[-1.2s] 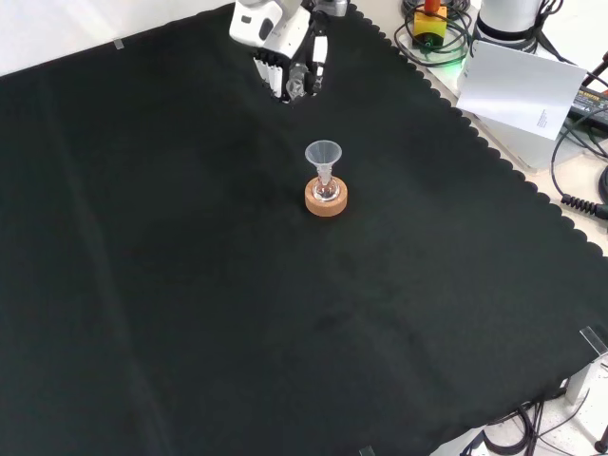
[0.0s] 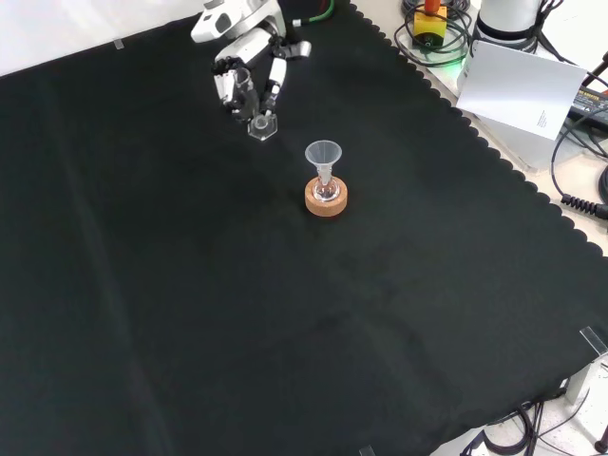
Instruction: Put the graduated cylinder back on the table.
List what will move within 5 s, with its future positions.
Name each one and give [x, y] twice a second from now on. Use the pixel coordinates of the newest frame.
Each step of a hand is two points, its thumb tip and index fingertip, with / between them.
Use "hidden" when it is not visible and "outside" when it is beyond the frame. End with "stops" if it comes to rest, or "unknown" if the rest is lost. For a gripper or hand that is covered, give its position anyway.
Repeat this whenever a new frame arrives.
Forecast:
clear graduated cylinder: [253, 104] [239, 121] [236, 132] [235, 140] [231, 146] [230, 149] stops
white five-fingered robot hand: [263, 110]/[244, 116] [251, 131]/[232, 137] [248, 143]/[228, 149] [246, 152]/[226, 158] [242, 158]/[222, 163] [242, 161]/[221, 166] [242, 160]/[219, 167] [241, 159]/[214, 167] [242, 156]/[200, 163] [247, 146]/[188, 152] [251, 140]/[182, 145]

